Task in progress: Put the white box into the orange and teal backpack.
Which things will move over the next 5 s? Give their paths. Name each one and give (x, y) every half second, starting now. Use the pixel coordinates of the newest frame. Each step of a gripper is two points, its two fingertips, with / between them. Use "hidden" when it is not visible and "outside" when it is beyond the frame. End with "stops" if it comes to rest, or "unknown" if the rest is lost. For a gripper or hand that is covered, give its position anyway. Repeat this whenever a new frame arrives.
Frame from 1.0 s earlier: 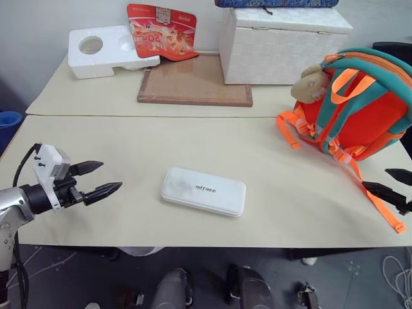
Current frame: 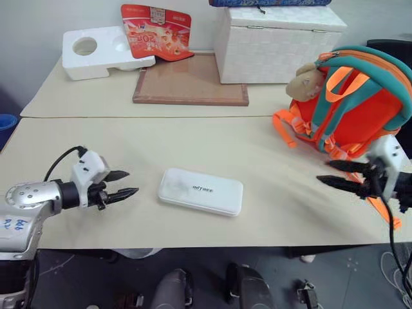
white box: (201, 191) (204, 191) (214, 193) (216, 194) (216, 193) (220, 191) (197, 133) (197, 113) (184, 100) (197, 72) (209, 55)
orange and teal backpack: (352, 102) (352, 102) (353, 103) (353, 104) (351, 106) (352, 106) (351, 105) (349, 102) (341, 102) (312, 132) (316, 142)
beige plush keychain: (305, 83) (305, 83) (307, 84) (306, 85) (305, 86) (306, 87) (304, 86) (302, 84) (290, 86) (257, 131) (265, 139)
left gripper: (129, 174)/(139, 189) (158, 180)/(159, 186) (171, 190)/(171, 193) (178, 189)/(181, 191) (191, 189)/(194, 187) (192, 187)/(196, 185) (170, 138)/(174, 134) (169, 120)/(172, 115) (160, 106)/(162, 104) (167, 79)/(171, 77) (165, 58)/(171, 62)
right gripper: (325, 163)/(316, 177) (276, 194)/(273, 198) (264, 194)/(263, 197) (262, 193)/(260, 196) (258, 194)/(257, 197) (259, 195)/(257, 198) (328, 142)/(304, 146) (324, 103)/(298, 105) (305, 102)/(283, 113) (313, 133)/(297, 154) (317, 148)/(302, 170)

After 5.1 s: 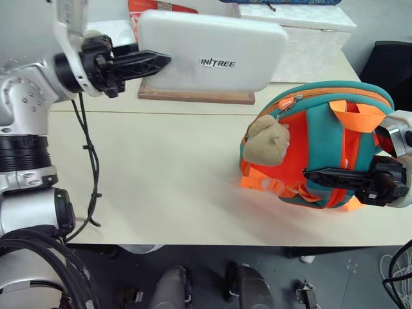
white box: (211, 52) (230, 93) (231, 100) (229, 105) (244, 112) (278, 137) hidden hidden hidden hidden hidden
orange and teal backpack: (317, 144) (323, 144) (325, 146) (326, 147) (327, 149) (324, 152) (312, 147) (318, 152) (317, 153) (315, 152) (304, 144)
beige plush keychain: (267, 141) (274, 137) (274, 145) (272, 150) (267, 151) (257, 156) (261, 152) (263, 148) (263, 147) (248, 143) (221, 153)
left gripper: (165, 54)/(171, 59) (197, 85)/(198, 98) (198, 88)/(198, 103) (198, 91)/(197, 106) (214, 95)/(213, 111) (254, 121)/(253, 136) (245, 113)/(247, 138) (232, 110)/(231, 142) (272, 127)/(279, 147) (244, 129)/(247, 138) (217, 140)/(219, 147)
right gripper: (318, 151)/(303, 173) (326, 155)/(312, 176) (324, 158)/(310, 179) (320, 158)/(305, 179) (315, 159)/(299, 180) (303, 162)/(286, 184) (297, 158)/(281, 180) (293, 162)/(277, 184) (295, 163)/(279, 184) (299, 160)/(282, 181) (307, 152)/(291, 172)

